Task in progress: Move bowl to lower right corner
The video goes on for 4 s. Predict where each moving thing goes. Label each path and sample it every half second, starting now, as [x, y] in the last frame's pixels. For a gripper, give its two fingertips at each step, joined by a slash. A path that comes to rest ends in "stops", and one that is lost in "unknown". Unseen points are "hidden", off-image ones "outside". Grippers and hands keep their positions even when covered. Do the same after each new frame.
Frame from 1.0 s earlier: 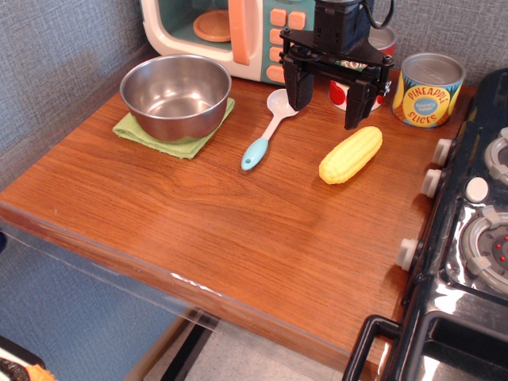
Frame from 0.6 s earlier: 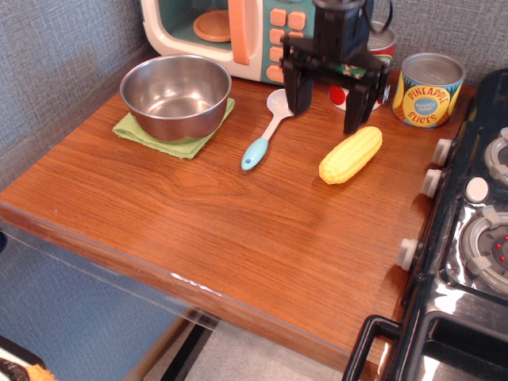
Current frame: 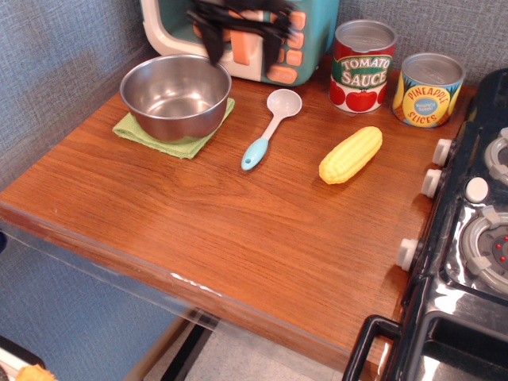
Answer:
silver metal bowl: [176, 98] [176, 98] [176, 98] [179, 99] [189, 105] [261, 172] [291, 209] [290, 218] [292, 220]
white spoon with blue handle: [272, 128] [272, 128] [272, 128] [272, 128] [272, 128] [285, 142] stops
black robot gripper: [215, 64]/[269, 71] [189, 87]/[237, 95] [206, 112]/[245, 121] [219, 110]/[233, 116] [225, 102]/[237, 108] [298, 186]/[310, 193] [330, 236]/[343, 244] [322, 215]/[353, 230] [307, 167]/[367, 194]

